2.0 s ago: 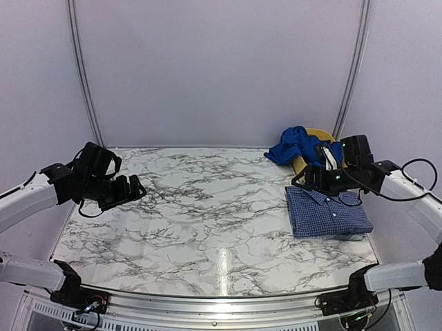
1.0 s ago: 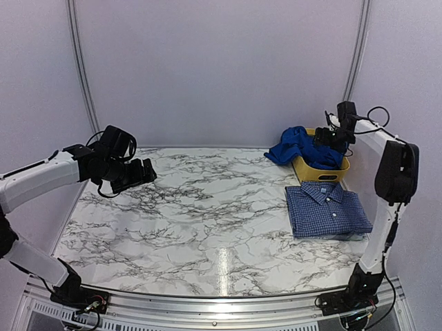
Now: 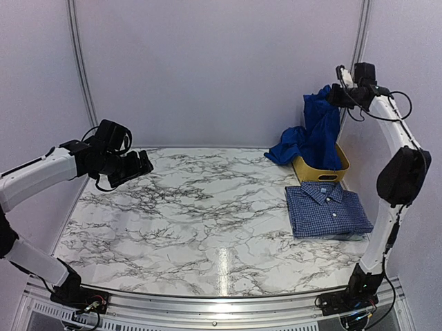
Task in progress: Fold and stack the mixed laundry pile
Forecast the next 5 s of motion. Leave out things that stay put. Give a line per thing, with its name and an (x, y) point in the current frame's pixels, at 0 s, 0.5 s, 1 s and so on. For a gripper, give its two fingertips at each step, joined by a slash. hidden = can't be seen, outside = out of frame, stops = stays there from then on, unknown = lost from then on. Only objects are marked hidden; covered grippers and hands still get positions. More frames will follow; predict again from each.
blue pleated skirt: (314, 133) (282, 107) (220, 145) (198, 185) (194, 187) (191, 190) (188, 192) (184, 195) (181, 197) (179, 199) (185, 200)
left gripper: (153, 168)/(149, 172) (148, 167)/(143, 171) (136, 166)/(132, 171) (138, 175)/(134, 180) (148, 189)/(145, 194) (159, 203)/(155, 208) (170, 217)/(166, 222) (181, 232)/(176, 235) (192, 246)/(187, 249) (201, 258)/(195, 261) (199, 254)/(195, 258)
right gripper: (327, 97)/(328, 100) (276, 50)/(277, 54) (264, 31)/(265, 35) (267, 59)/(269, 70) (263, 80)/(266, 90) (260, 101)/(262, 110) (256, 122)/(258, 129) (253, 143)/(255, 149) (250, 164)/(251, 169) (247, 182)/(249, 185) (251, 177)/(253, 180)

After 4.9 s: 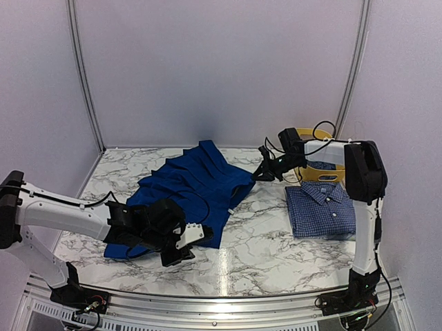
blue pleated skirt: (185, 199) (183, 200) (183, 200) (186, 190) (178, 158) (170, 126) (182, 154) (196, 196) (199, 206) (187, 215) (186, 216)
left gripper: (195, 255)/(191, 259) (215, 250)/(211, 254) (212, 229)/(208, 232) (189, 170)/(187, 173) (168, 121)/(165, 124) (146, 72)/(144, 75) (146, 144)/(145, 148) (166, 220)/(164, 223) (182, 254)/(179, 257) (202, 254)/(194, 258) (226, 241)/(217, 250)
right gripper: (251, 177)/(253, 179) (251, 178)/(253, 181) (252, 165)/(253, 169) (254, 123)/(256, 126) (244, 102)/(245, 106) (233, 82)/(234, 86) (240, 133)/(242, 136) (256, 202)/(257, 205) (260, 206)/(263, 210) (257, 195)/(264, 199) (255, 197)/(264, 200)

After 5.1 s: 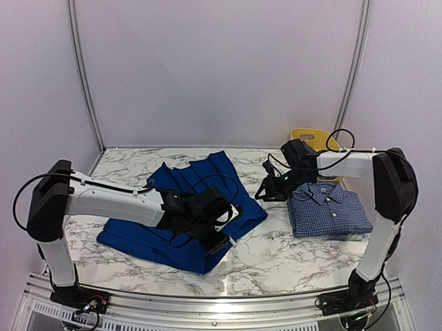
blue pleated skirt: (186, 216) (186, 216) (186, 216) (190, 220) (189, 220) (189, 211) (190, 205) stops
left gripper: (230, 239)/(220, 248) (220, 241)/(206, 256) (216, 239)/(204, 256) (223, 256)/(215, 262) (200, 212)/(194, 219) (185, 212)/(183, 220) (181, 218)/(181, 227) (155, 210)/(139, 228) (151, 234)/(137, 257) (144, 237)/(134, 260) (137, 233)/(134, 241)
right gripper: (255, 197)/(264, 201) (258, 200)/(267, 203) (258, 202)/(267, 205) (258, 206)/(266, 211) (253, 204)/(259, 207) (244, 180)/(249, 184) (240, 162)/(245, 166) (226, 228)/(231, 233) (237, 238)/(243, 242) (229, 244)/(238, 250) (221, 248)/(225, 252)

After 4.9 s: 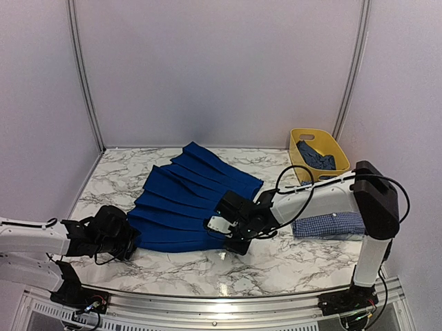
blue pleated skirt: (191, 203) (185, 208) (185, 213) (191, 215) (202, 215) (202, 217) (202, 217) (202, 217) (202, 217) stops
left gripper: (139, 236)/(137, 244) (118, 213)/(115, 216) (147, 174)/(145, 178) (184, 152)/(181, 156) (214, 163)/(212, 167) (204, 181)/(204, 188) (199, 194)/(200, 203) (199, 199)/(200, 207) (201, 202)/(201, 211) (200, 206)/(200, 214) (187, 216)/(187, 224)
right gripper: (224, 246)/(229, 250) (198, 263)/(201, 266) (204, 252)/(208, 256) (222, 240)/(226, 244) (245, 231)/(250, 235) (247, 230)/(253, 234) (246, 223)/(251, 227) (244, 226)/(250, 229) (248, 238)/(254, 240) (251, 237)/(255, 239) (247, 236)/(251, 239)

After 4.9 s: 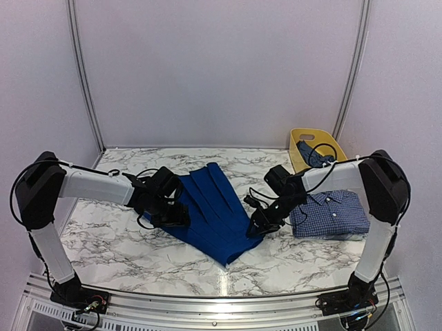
blue pleated skirt: (204, 213) (204, 218) (204, 220) (205, 218) (202, 217) (197, 220) (199, 220) (200, 218) (196, 221) (189, 227) (189, 231)
left gripper: (189, 217)/(189, 225) (183, 216)/(184, 223) (180, 216)/(182, 223) (183, 213)/(184, 220) (191, 209)/(191, 216) (198, 212)/(198, 218) (199, 218)/(197, 224) (200, 218)/(198, 224) (199, 206)/(198, 213) (207, 188)/(206, 196) (225, 188)/(223, 195)
right gripper: (247, 234)/(251, 237) (247, 242)/(252, 245) (246, 242)/(251, 244) (249, 238)/(253, 239) (246, 242)/(250, 244) (237, 247)/(242, 249) (237, 241)/(241, 243) (238, 238)/(242, 240) (235, 245)/(239, 247) (227, 256)/(231, 259) (225, 261)/(229, 264)

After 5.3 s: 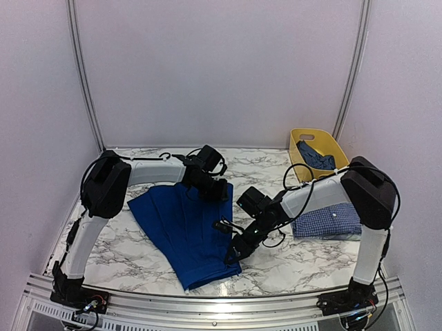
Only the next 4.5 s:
blue pleated skirt: (189, 231) (186, 229) (187, 229) (188, 230) (190, 226) (192, 217) (191, 217) (191, 217) (191, 217) (193, 224)
left gripper: (227, 195)/(224, 201) (210, 188)/(207, 193) (197, 193)/(195, 199) (182, 205)/(180, 212) (176, 208)/(175, 214) (183, 195)/(180, 201) (179, 215)/(173, 221) (192, 274)/(186, 278) (216, 279)/(211, 285) (207, 278)/(202, 282)
right gripper: (224, 262)/(229, 265) (223, 262)/(227, 264) (223, 258)/(228, 261) (224, 254)/(230, 258) (223, 249)/(230, 253) (212, 234)/(219, 238) (199, 218)/(204, 222) (211, 244)/(216, 247) (213, 247)/(218, 250) (210, 226)/(215, 230)

